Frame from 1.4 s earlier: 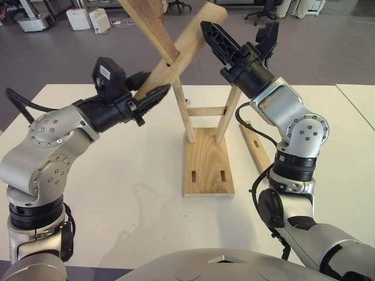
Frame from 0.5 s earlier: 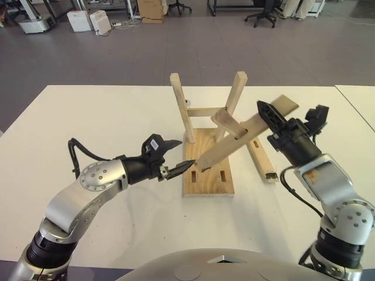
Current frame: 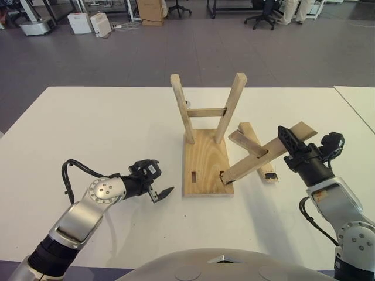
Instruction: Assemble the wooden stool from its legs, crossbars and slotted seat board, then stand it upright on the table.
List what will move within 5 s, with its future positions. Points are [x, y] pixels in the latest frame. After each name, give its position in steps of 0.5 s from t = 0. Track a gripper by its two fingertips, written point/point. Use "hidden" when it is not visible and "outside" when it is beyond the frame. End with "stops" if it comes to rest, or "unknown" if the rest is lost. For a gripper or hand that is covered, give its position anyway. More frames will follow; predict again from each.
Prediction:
wooden stool seat with attached leg pair: [208, 140] [213, 138] [218, 136] stops
wooden leg with crossbar: [264, 152] [264, 148] [264, 145] [264, 142] stops
slotted wooden leg: [258, 152] [258, 152] [258, 152] [258, 152] [258, 152] [258, 152] [308, 71] [260, 3] [236, 1] [208, 49] [179, 109]
left gripper: [174, 187]/[159, 162] [178, 183]/[161, 158] [181, 178]/[164, 154] [182, 170]/[164, 147] [175, 145]/[152, 129] [168, 121]/[139, 112] [162, 55]/[128, 52] outside outside outside outside
right gripper: [278, 126]/[289, 130] [274, 123]/[286, 125] [270, 120]/[282, 120] [266, 122]/[279, 120] [261, 143]/[275, 136] [256, 164]/[272, 153] [302, 87]/[319, 85] [250, 0]/[268, 0] [224, 8]/[247, 0] [230, 62]/[250, 51] [244, 127]/[258, 114]

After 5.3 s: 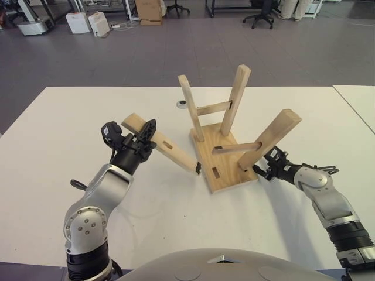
wooden stool seat with attached leg pair: [219, 135] [207, 132] [201, 130] [203, 130] [205, 131] [209, 131] [213, 132] [210, 130] [204, 128] stops
wooden leg with crossbar: [262, 141] [232, 142] [215, 143] [220, 145] [224, 146] [232, 147] [241, 148] [242, 144] [239, 138] stops
slotted wooden leg: [162, 145] [153, 139] [151, 135] [158, 135] [165, 134] [172, 137] [179, 140] [180, 141] [178, 142] [180, 144] [183, 142]
left gripper: [155, 119]/[139, 121] [148, 115]/[133, 117] [150, 114]/[134, 117] [168, 121]/[150, 121] [185, 127]/[165, 126] [183, 116]/[163, 111] [176, 99]/[157, 92] [175, 84]/[157, 76] [181, 77]/[164, 70] [194, 95]/[180, 86] [196, 79]/[181, 73]
right gripper: [253, 166]/[264, 152] [232, 168]/[243, 153] [223, 167]/[233, 151] [229, 159]/[240, 144] [235, 152]/[248, 137] [240, 136]/[254, 124] [243, 117]/[261, 109] [258, 73]/[279, 66] [269, 37]/[292, 29] [244, 85]/[262, 75] [248, 72]/[265, 64]

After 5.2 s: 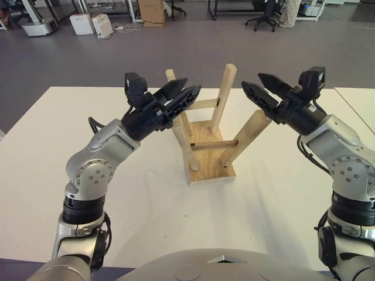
wooden stool seat with attached leg pair: [206, 130] [217, 128] [216, 128] [206, 154] [216, 154] [207, 153] [198, 153] [200, 153] [202, 153] [205, 152] [206, 136]
wooden leg with crossbar: [241, 139] [262, 133] [264, 132] [219, 183] [219, 179] [233, 168] [241, 162] [240, 156] [237, 147] [234, 137] [232, 124]
slotted wooden leg: [183, 143] [216, 145] [214, 145] [157, 160] [166, 150] [160, 156] [154, 163] [158, 158] [165, 149] [172, 141] [173, 126]
left gripper: [201, 85]/[187, 78] [203, 99]/[189, 92] [158, 100]/[144, 97] [130, 153]/[115, 149] [161, 178]/[150, 169] [155, 175]/[143, 166] [149, 178]/[137, 169] [157, 182]/[147, 171] [163, 177]/[155, 164] [169, 171]/[162, 157] [167, 141]/[162, 131]
right gripper: [242, 81]/[258, 74] [243, 81]/[259, 72] [269, 91]/[285, 87] [206, 169]/[216, 153] [226, 149]/[237, 135] [244, 157]/[257, 143] [244, 177]/[257, 165] [239, 181]/[251, 169] [239, 177]/[249, 164] [239, 173]/[247, 158] [244, 153]/[251, 140]

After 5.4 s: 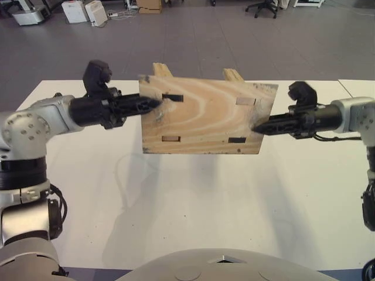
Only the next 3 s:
wooden stool seat with attached leg pair: [206, 115] [203, 142] [212, 148] [214, 146] stops
wooden leg with crossbar: [232, 111] [245, 171] [248, 190] stops
slotted wooden leg: [171, 110] [162, 188] [168, 189] [171, 187] stops
left gripper: [162, 102]/[157, 100] [144, 129]/[139, 135] [152, 115]/[146, 123] [111, 95]/[100, 95] [112, 95]/[84, 95] [117, 77]/[87, 75] [126, 88]/[98, 86]
right gripper: [251, 129]/[258, 120] [263, 127]/[269, 133] [272, 130]/[277, 139] [294, 102]/[304, 105] [281, 103]/[303, 105] [293, 101]/[316, 103] [301, 104]/[326, 105]

